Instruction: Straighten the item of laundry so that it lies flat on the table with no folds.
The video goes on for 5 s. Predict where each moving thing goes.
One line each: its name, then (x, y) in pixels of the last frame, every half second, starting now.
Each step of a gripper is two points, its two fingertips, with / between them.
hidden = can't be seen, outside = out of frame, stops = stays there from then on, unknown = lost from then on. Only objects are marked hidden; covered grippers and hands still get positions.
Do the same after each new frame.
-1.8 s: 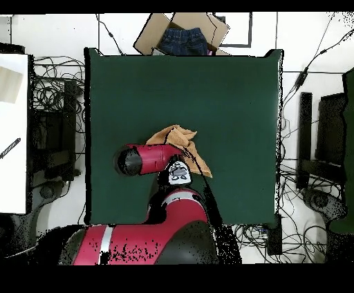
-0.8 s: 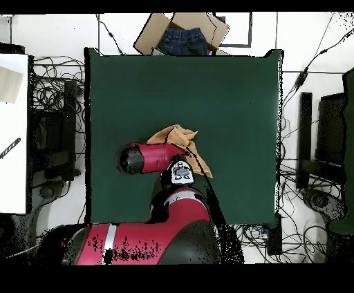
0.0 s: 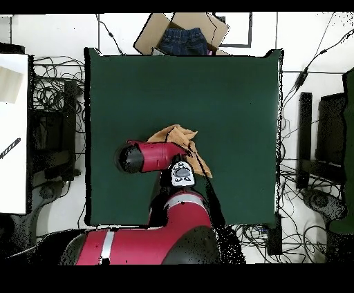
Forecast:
gripper: (138, 144)/(148, 146) (138, 140)/(148, 142) (139, 137)/(149, 140) (141, 136)/(151, 139) (144, 137)/(154, 140) stops

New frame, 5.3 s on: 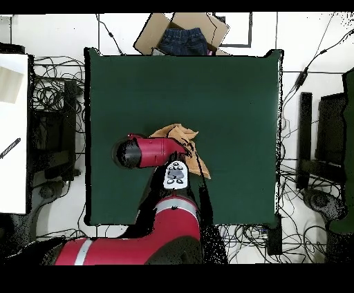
gripper: (142, 138)/(152, 140) (142, 137)/(152, 139) (144, 136)/(153, 138) (146, 136)/(152, 138) (149, 137)/(149, 137) (149, 137)/(149, 137) (148, 136)/(148, 136) (145, 136)/(145, 136) (144, 136)/(144, 136) (154, 138)/(154, 138) (155, 140)/(155, 140)

